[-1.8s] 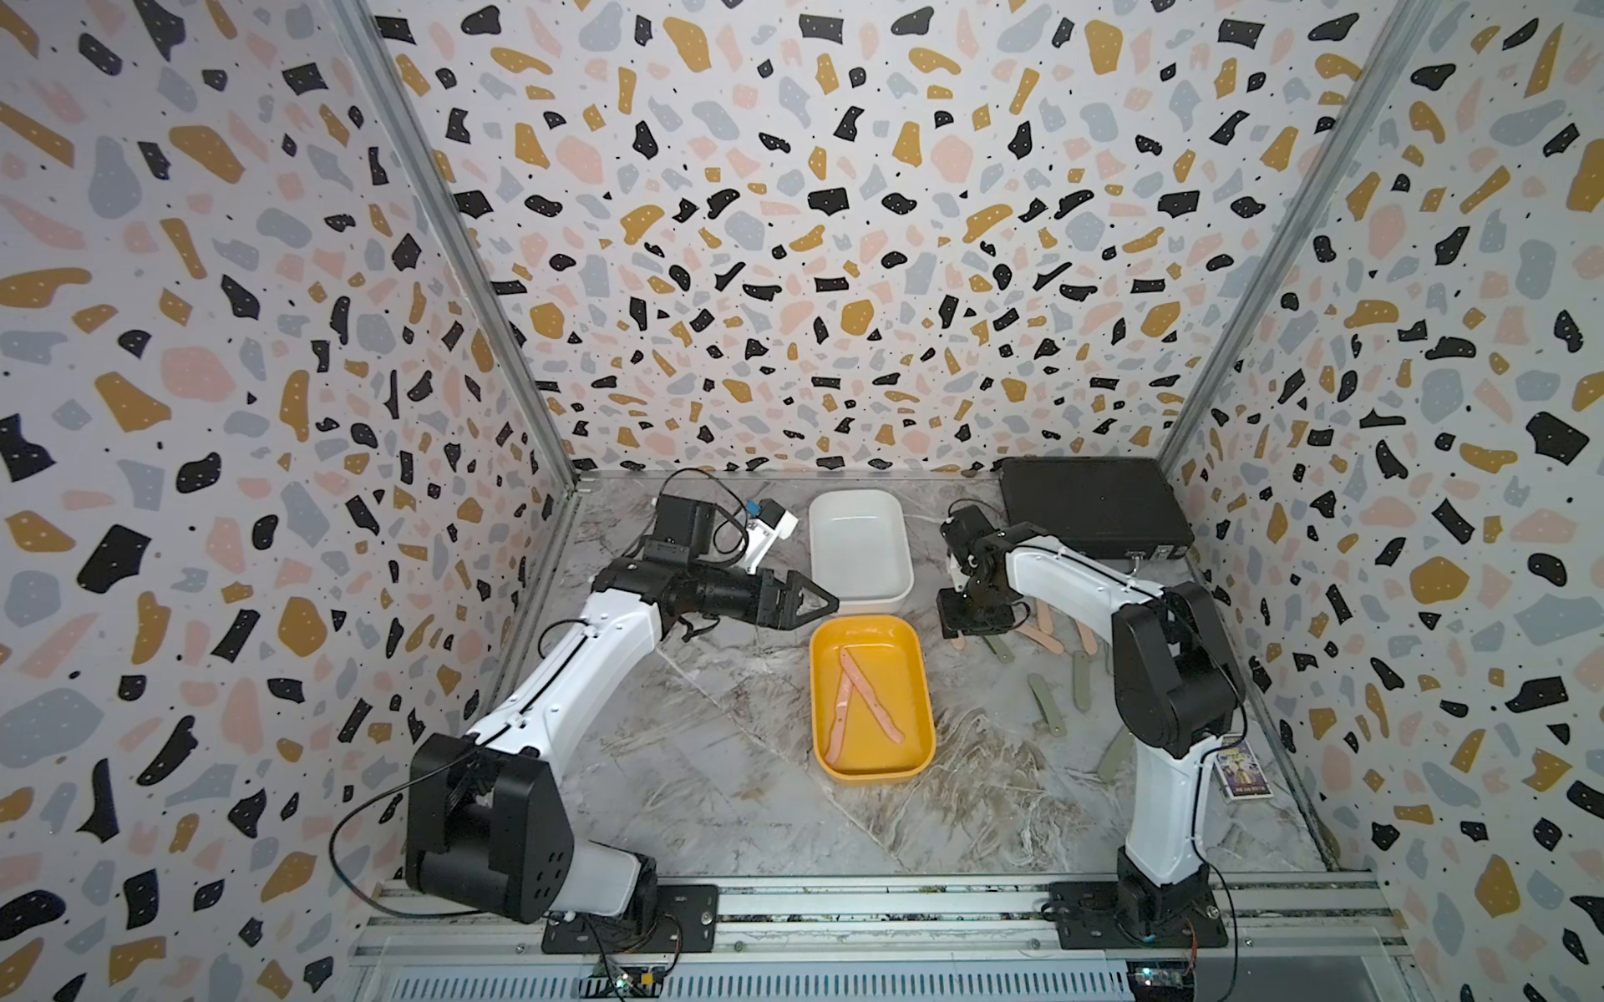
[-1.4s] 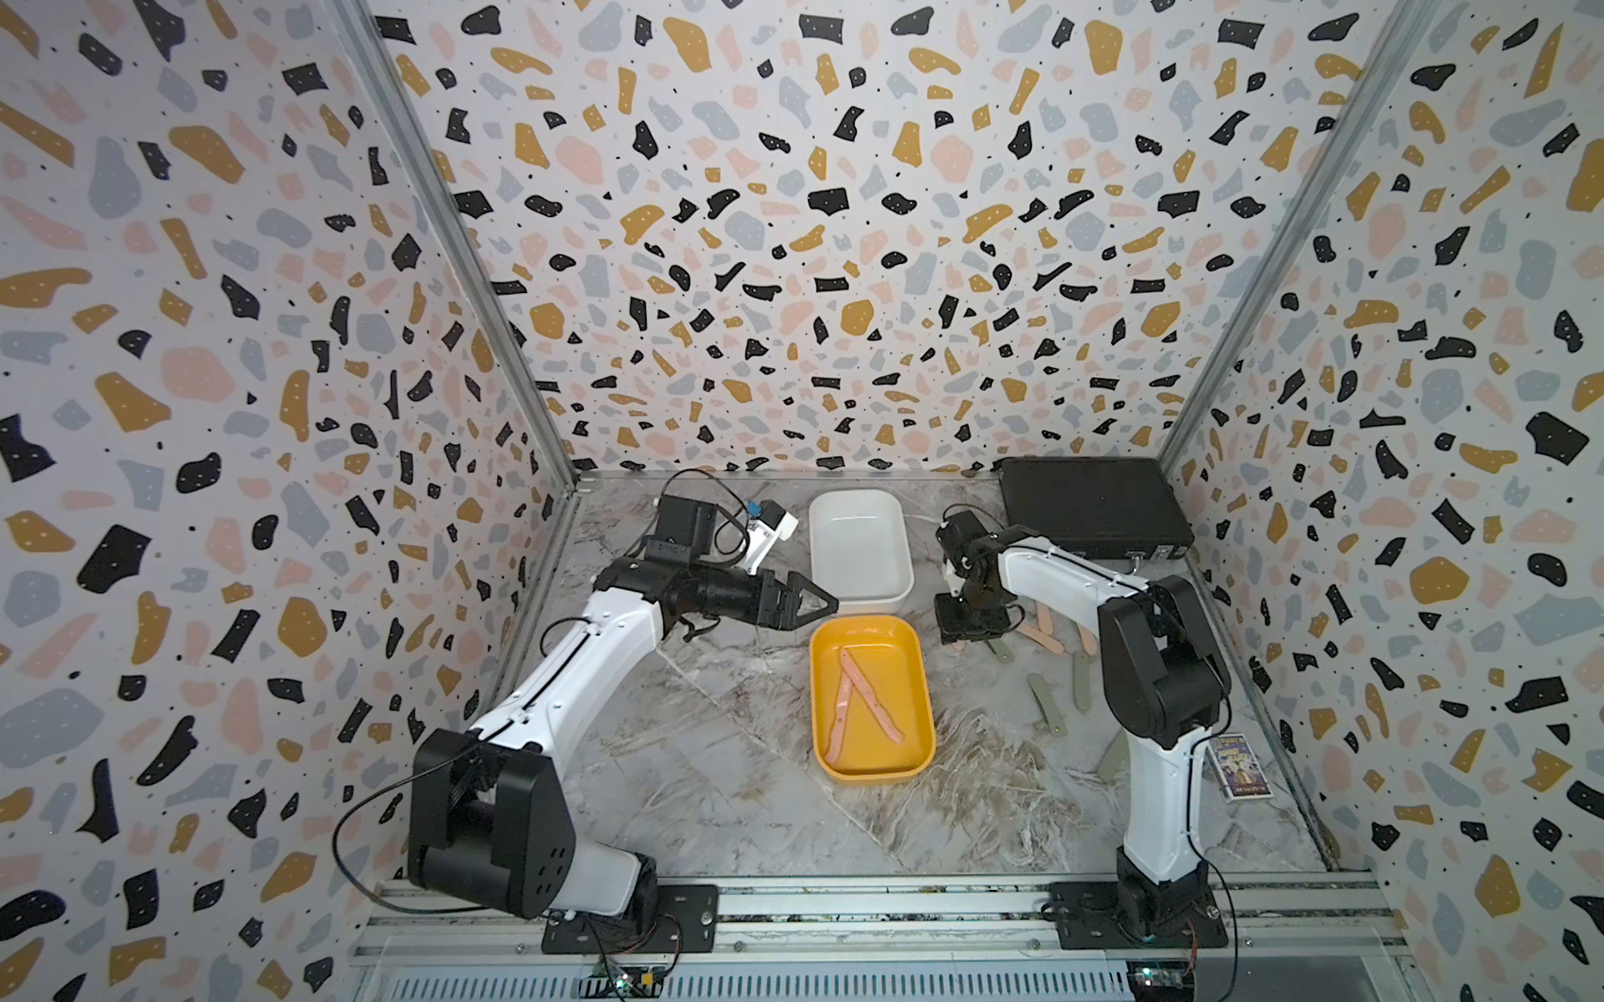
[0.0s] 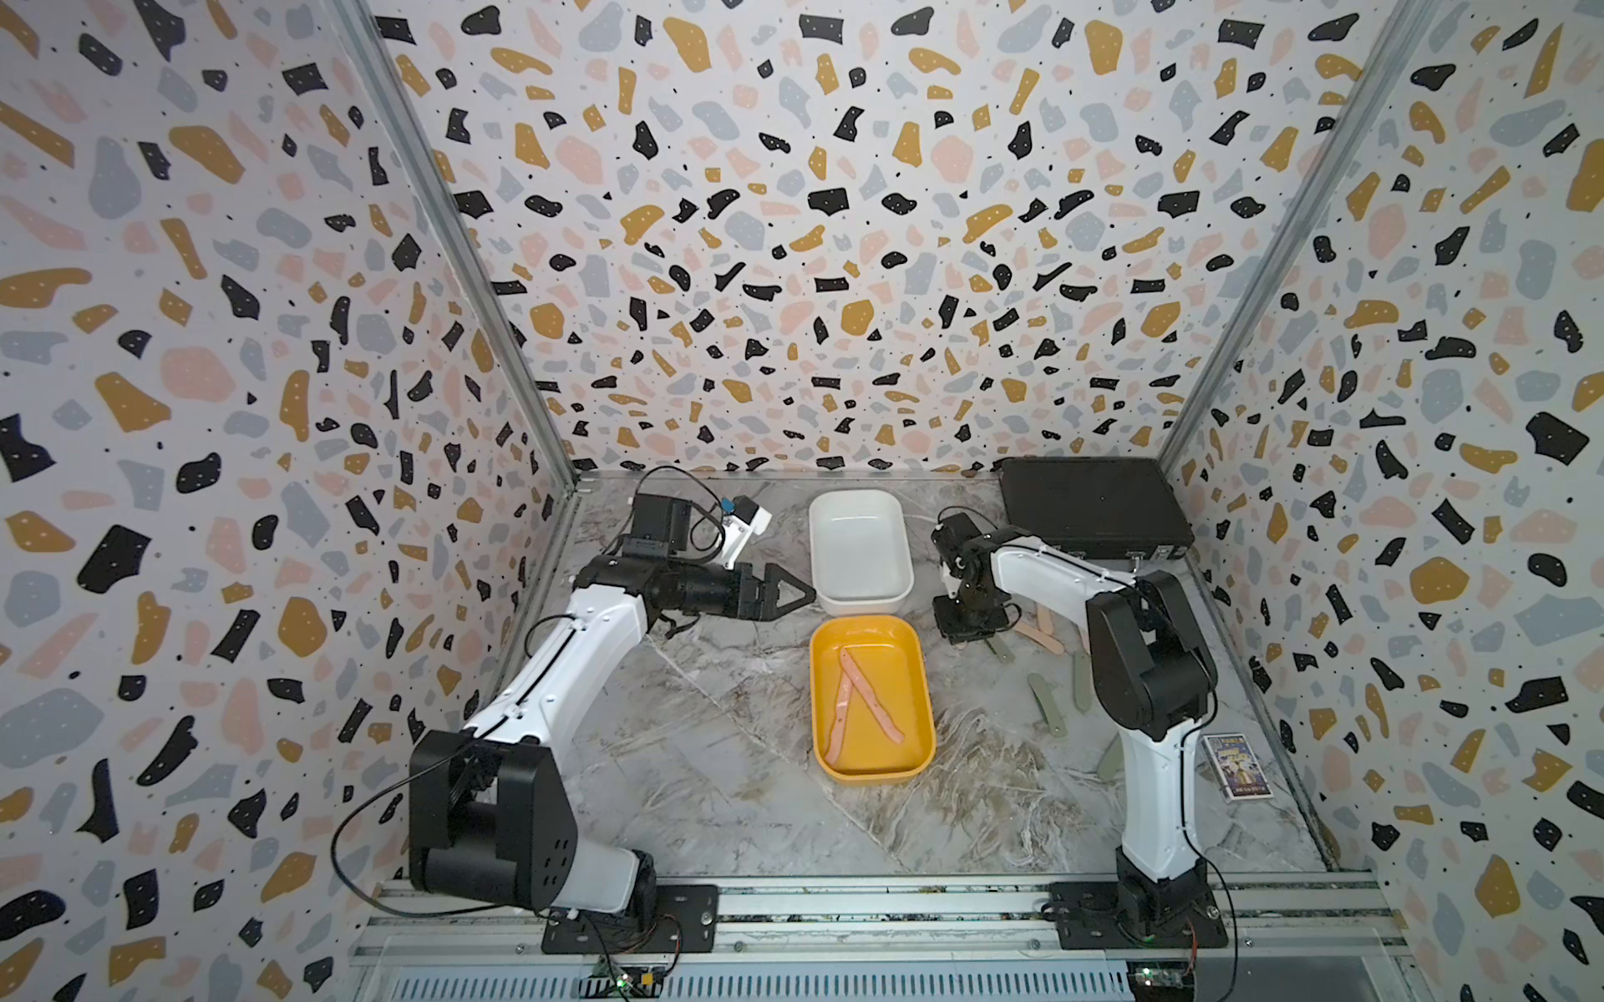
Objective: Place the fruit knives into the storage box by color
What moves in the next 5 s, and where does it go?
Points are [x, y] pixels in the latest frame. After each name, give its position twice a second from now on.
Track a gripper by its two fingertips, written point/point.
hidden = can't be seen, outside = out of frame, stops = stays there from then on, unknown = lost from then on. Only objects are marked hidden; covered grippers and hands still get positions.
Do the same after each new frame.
robot's left gripper: [778, 594]/[813, 595] [763, 590]/[798, 587] [757, 604]/[793, 607] [757, 638]/[793, 638] [758, 644]/[794, 642] [758, 642]/[794, 641] [757, 641]/[793, 641] [757, 598]/[793, 601] [782, 568]/[816, 569] [802, 569]/[836, 570] [802, 575]/[836, 576]
robot's right gripper: [954, 640]/[966, 639] [960, 646]/[972, 645] [945, 642]/[958, 640] [906, 666]/[918, 662] [879, 691]/[891, 688] [872, 696]/[893, 690] [873, 675]/[903, 665] [915, 636]/[951, 630] [983, 613]/[1023, 613] [1032, 620]/[1071, 627] [1028, 636]/[1067, 643]

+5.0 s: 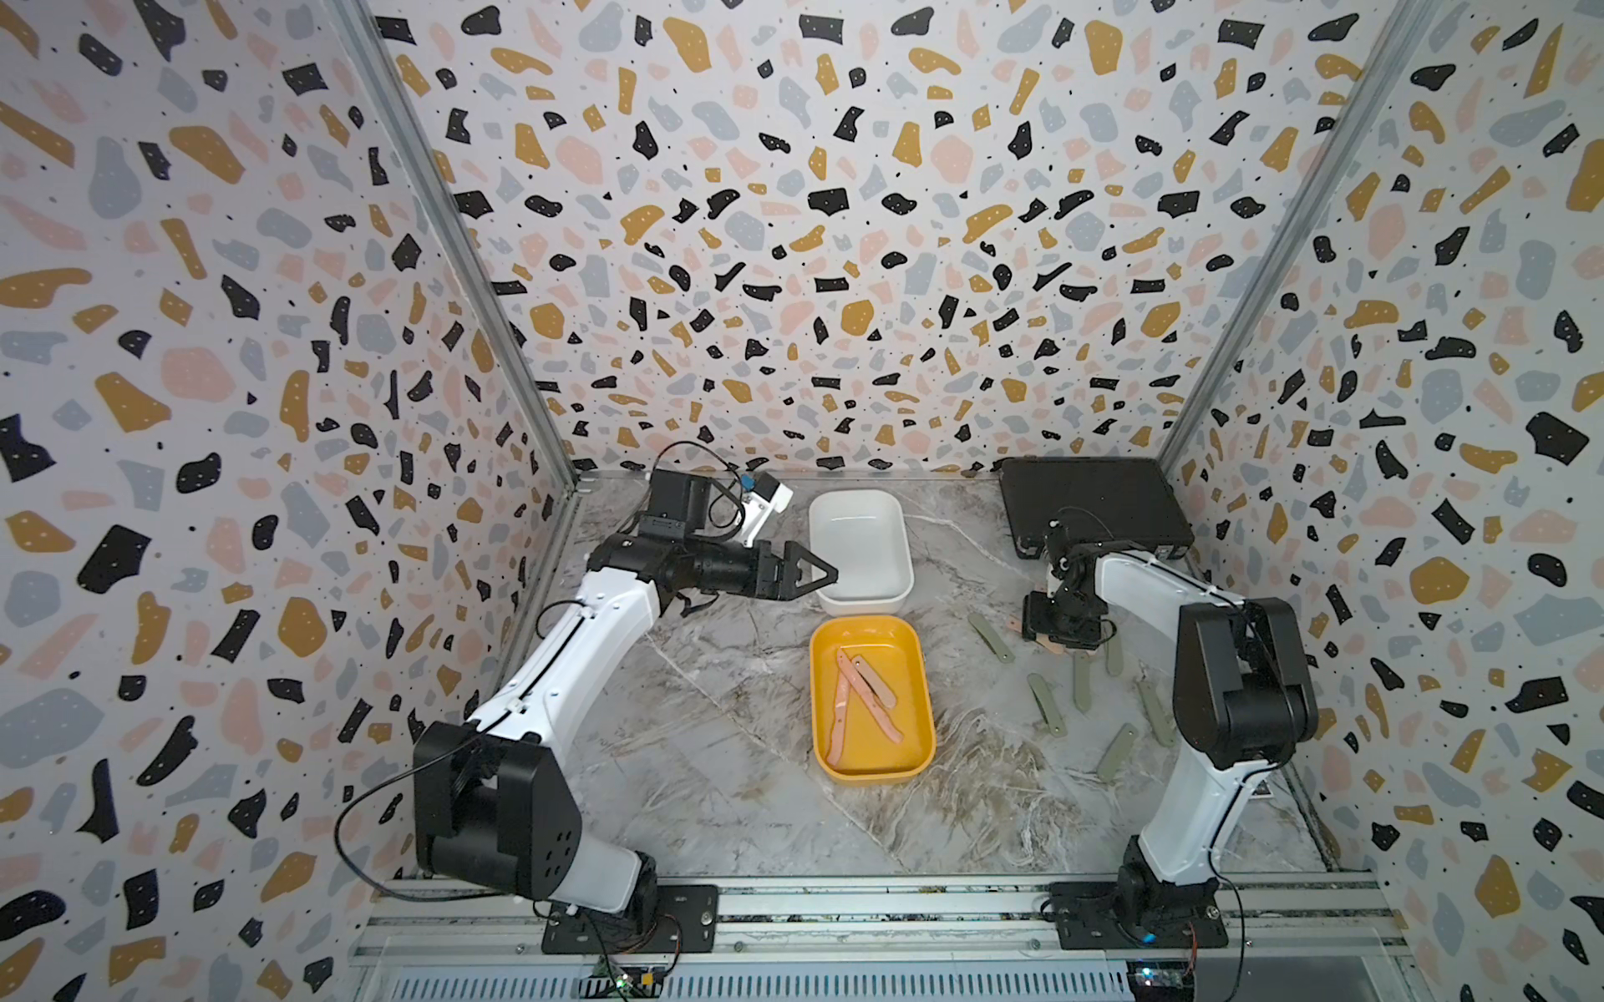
robot's left gripper: [802, 575]/[836, 576] [802, 575]/[836, 576] [802, 575]/[836, 576] [803, 579]/[836, 579] [803, 582]/[837, 582] [805, 590]/[838, 588] [805, 595]/[838, 594] [801, 590]/[836, 593] [786, 585]/[822, 587] [755, 593]/[794, 595] [751, 617]/[790, 618]
robot's right gripper: [1028, 637]/[1067, 643] [1027, 640]/[1066, 646] [1034, 635]/[1052, 638] [1019, 637]/[1031, 639] [1009, 637]/[1027, 639] [1012, 649]/[1029, 651] [1015, 649]/[1028, 650] [1021, 655]/[1033, 656] [1007, 644]/[1020, 645] [938, 634]/[951, 632] [878, 675]/[891, 672]

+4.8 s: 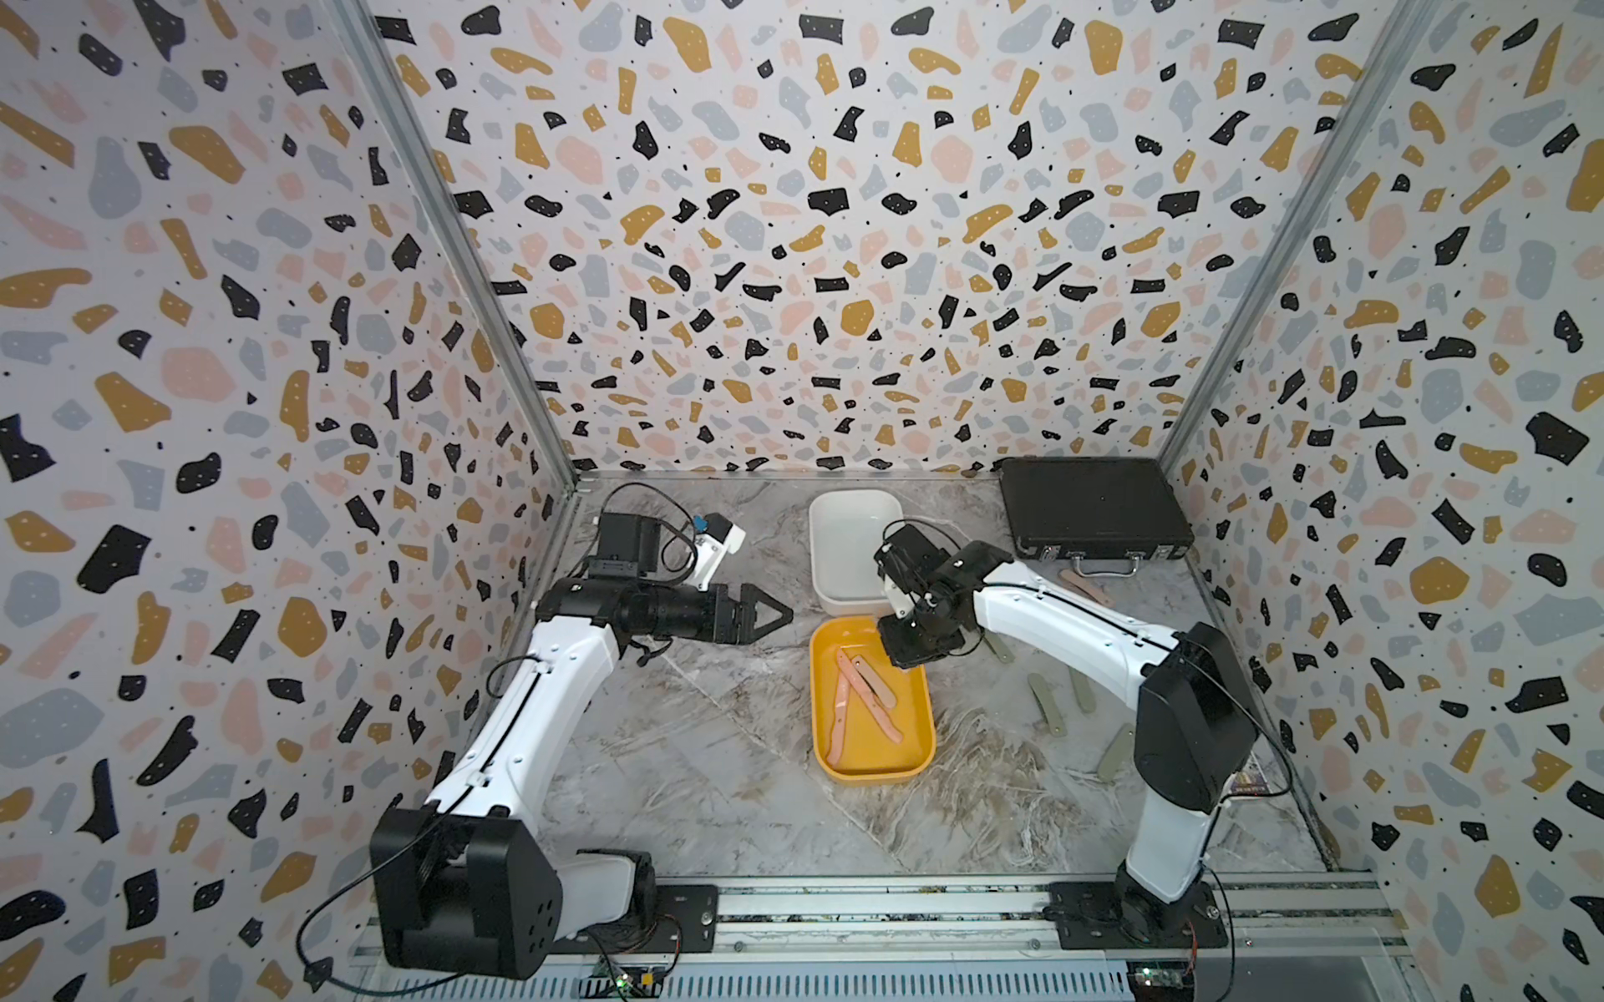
robot's left gripper: [751, 613]/[790, 615] [753, 620]/[792, 621] [755, 620]/[792, 621] [755, 614]/[792, 616] [765, 565]/[800, 563] [803, 572]/[836, 573] stops
robot's right gripper: [894, 659]/[906, 656] [877, 680]/[889, 676] [872, 683]/[897, 675] [885, 655]/[926, 645] [982, 601]/[1025, 602] [1073, 619]/[1114, 631] [1068, 631]/[1104, 643] [1071, 638]/[1101, 649] [1075, 636]/[1088, 641] [1049, 633]/[1061, 637] [1031, 632]/[1043, 635]

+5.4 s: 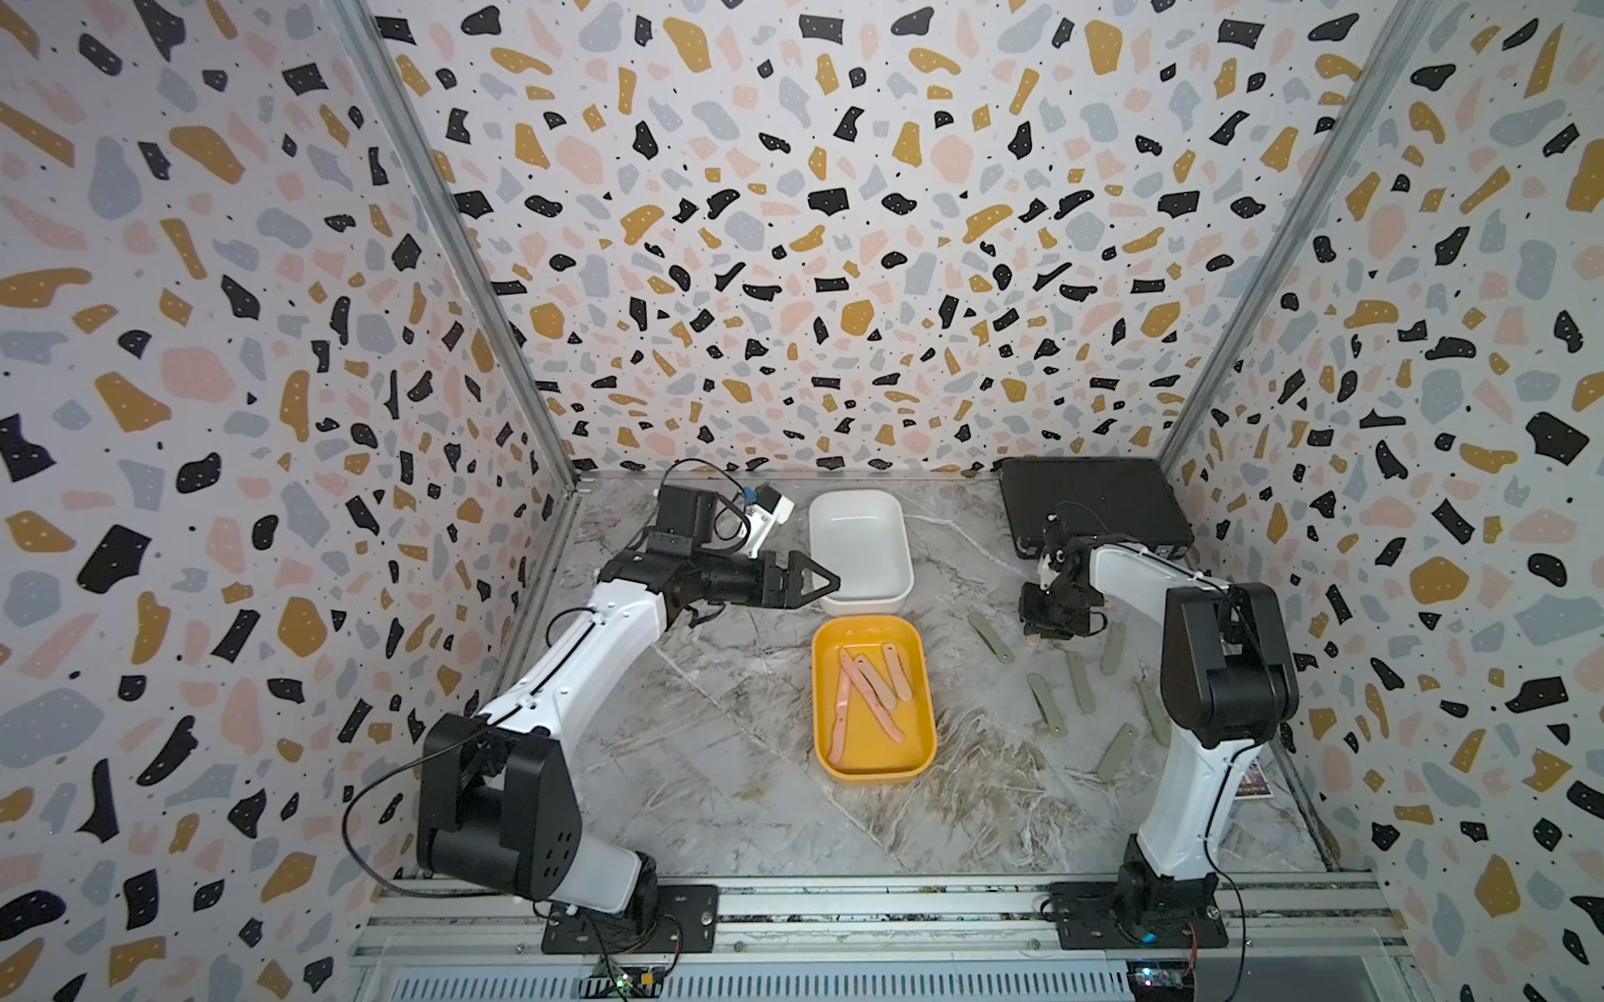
robot's left gripper: [803, 584]/[838, 584] [802, 584]/[838, 584] [801, 583]/[838, 584] [801, 584]/[838, 584] [797, 589]/[835, 589] [785, 581]/[824, 580] [761, 584]/[802, 585] [755, 612]/[796, 615] [755, 617]/[796, 619] [756, 617]/[796, 619] [761, 574]/[800, 578]
robot's right gripper: [1025, 632]/[1037, 636] [1020, 632]/[1039, 636] [1023, 634]/[1040, 636] [1026, 635]/[1038, 637] [1023, 640]/[1036, 641] [990, 631]/[1003, 631] [919, 636]/[931, 633] [868, 676]/[880, 672] [865, 688]/[877, 684] [860, 690]/[891, 678] [899, 624]/[942, 613]

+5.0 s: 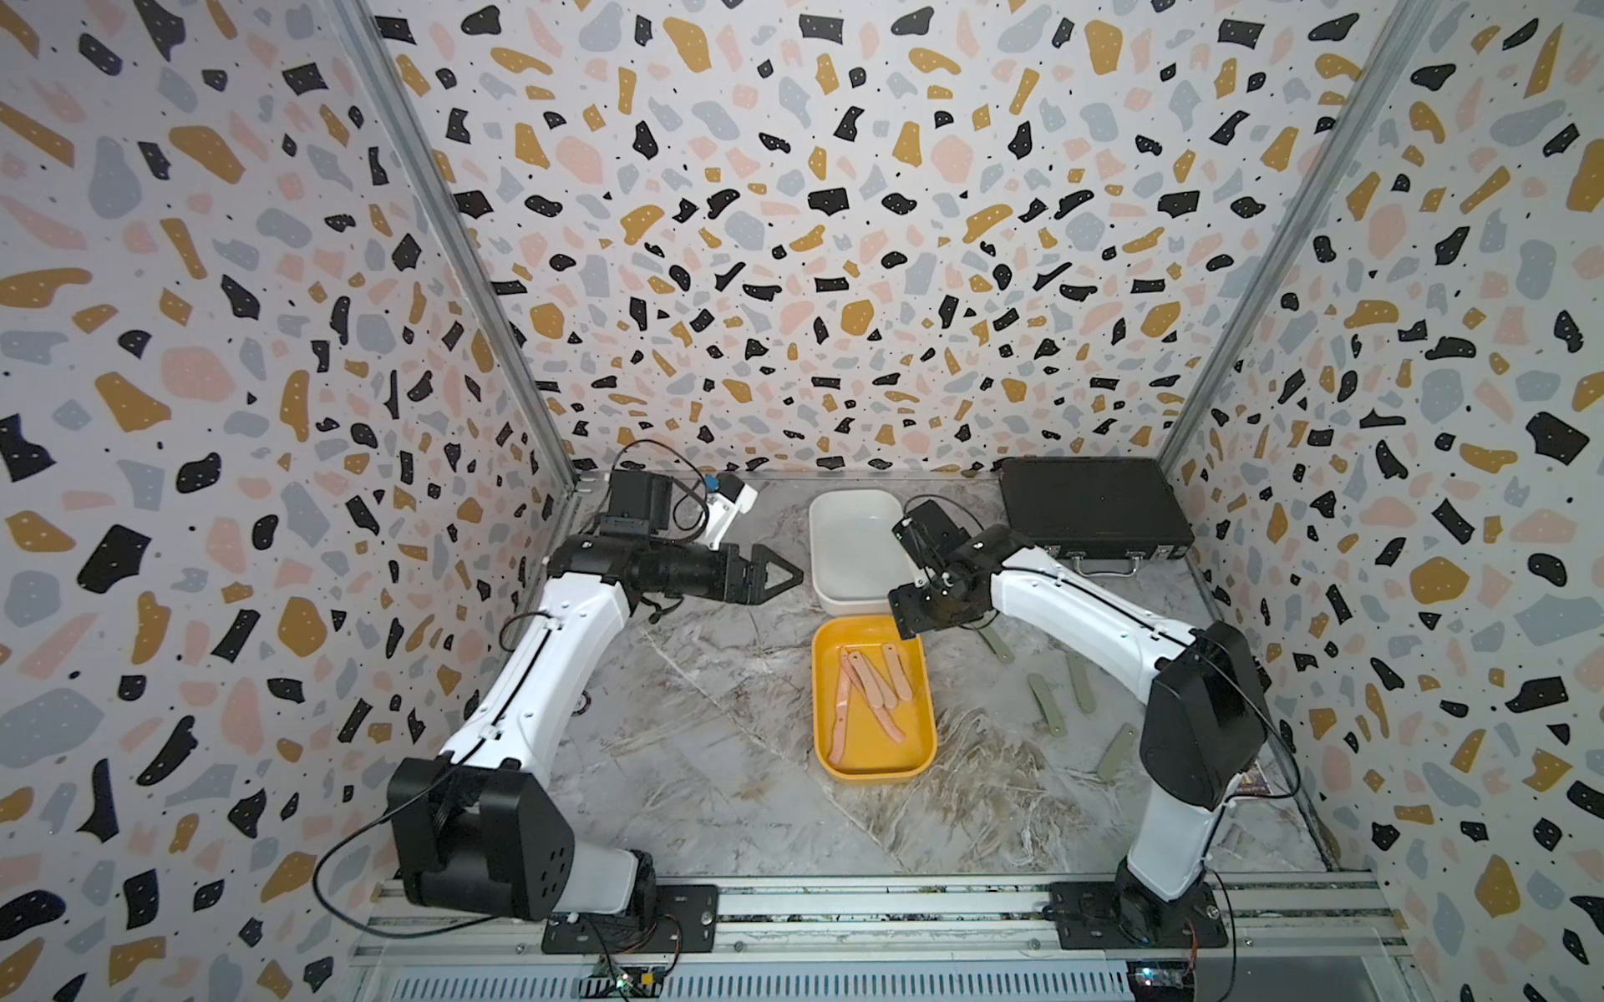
pink fruit knife: hidden hidden [1085, 589] [1085, 589] [1085, 589] [1085, 589] [1079, 590] [1073, 591] [1059, 597] [1039, 607] [1026, 617]
robot's left gripper: [761, 574]/[800, 578] [782, 527]/[818, 526] [805, 525]/[840, 522] [810, 534]/[845, 530] [810, 537]/[845, 533] [809, 542]/[845, 537] stops
robot's right gripper: [899, 624]/[942, 613] [989, 573]/[1037, 571] [1051, 572]/[1098, 581] [1074, 573]/[1118, 587] [1076, 571]/[1119, 583] [1072, 580]/[1114, 591] [1069, 582]/[1102, 592] [1062, 587]/[1086, 593] [1051, 593]/[1063, 595] [1029, 608]/[1040, 609] [1014, 623]/[1025, 624]

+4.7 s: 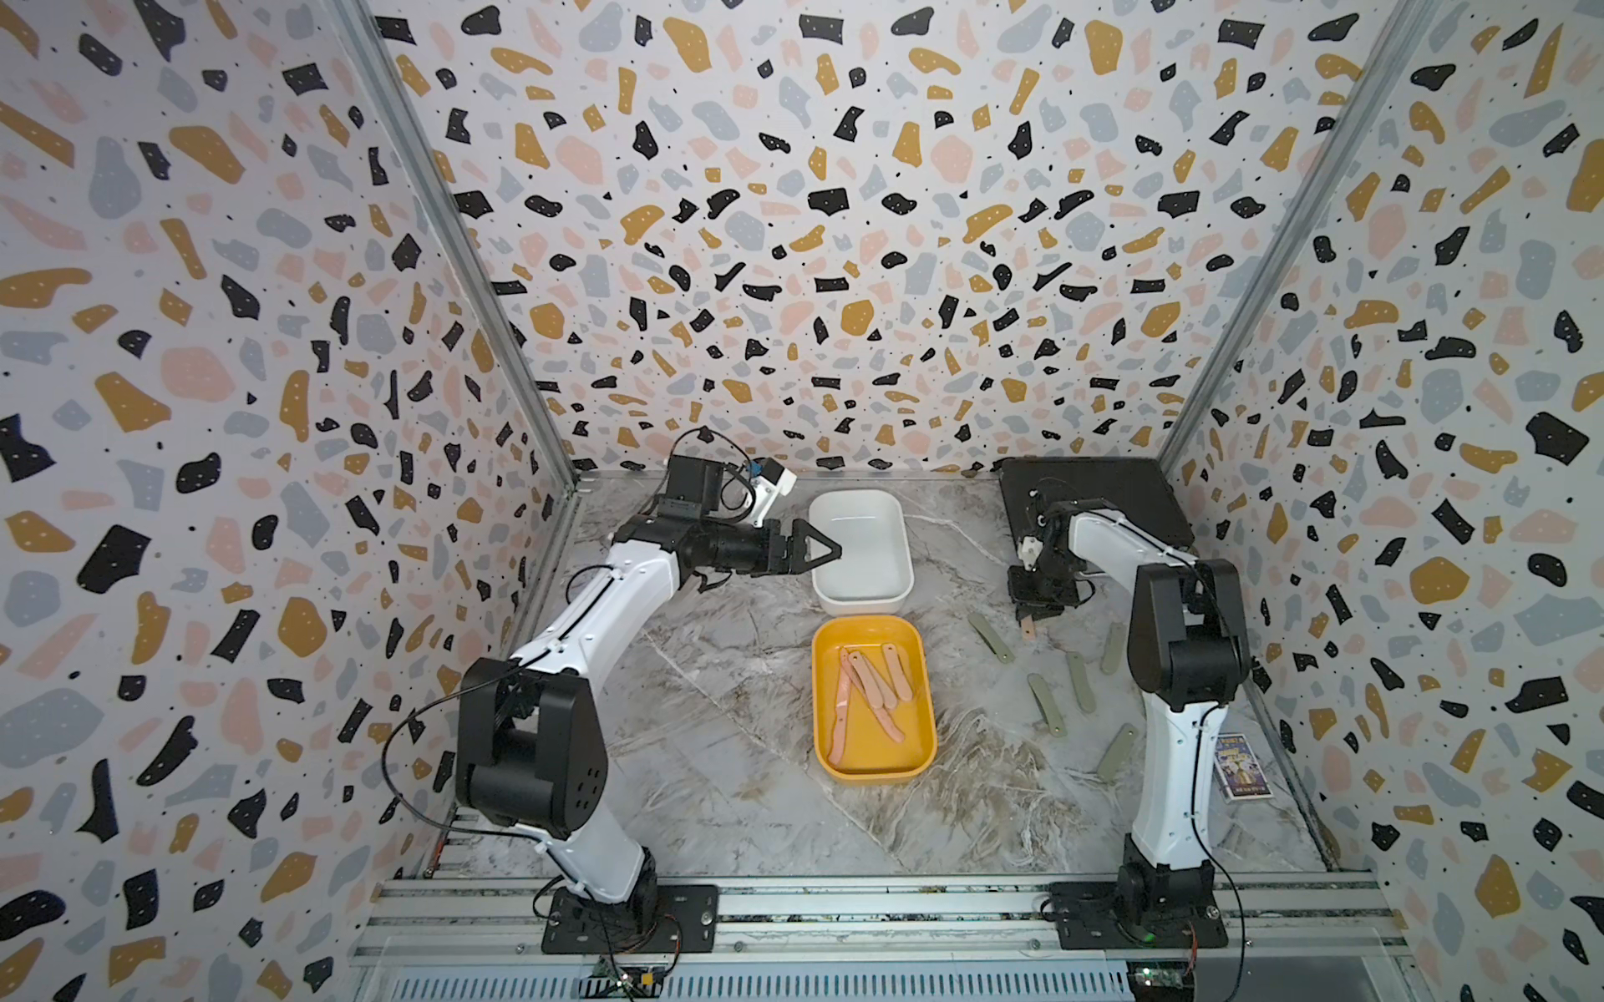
pink fruit knife: [1028, 614] [1026, 619] [1024, 621] [1023, 620] [1023, 619] [1024, 614] [992, 614] [935, 636] [889, 664] stops
robot's left gripper: [806, 557]/[841, 552] [815, 554]/[850, 551] [815, 556]/[852, 553] [815, 557]/[851, 554] [815, 557]/[851, 555] [807, 558]/[843, 554] [778, 553]/[815, 548] [767, 600]/[802, 604] [767, 630]/[801, 631] stops
robot's right gripper: [1019, 617]/[1030, 618] [1014, 623]/[1025, 624] [1009, 622]/[1029, 624] [1010, 611]/[1031, 612] [1014, 608]/[1025, 608] [1013, 607]/[1025, 607] [988, 597]/[1000, 596] [920, 617]/[931, 614] [869, 645]/[881, 642] [866, 665]/[878, 661] [861, 652]/[885, 645]

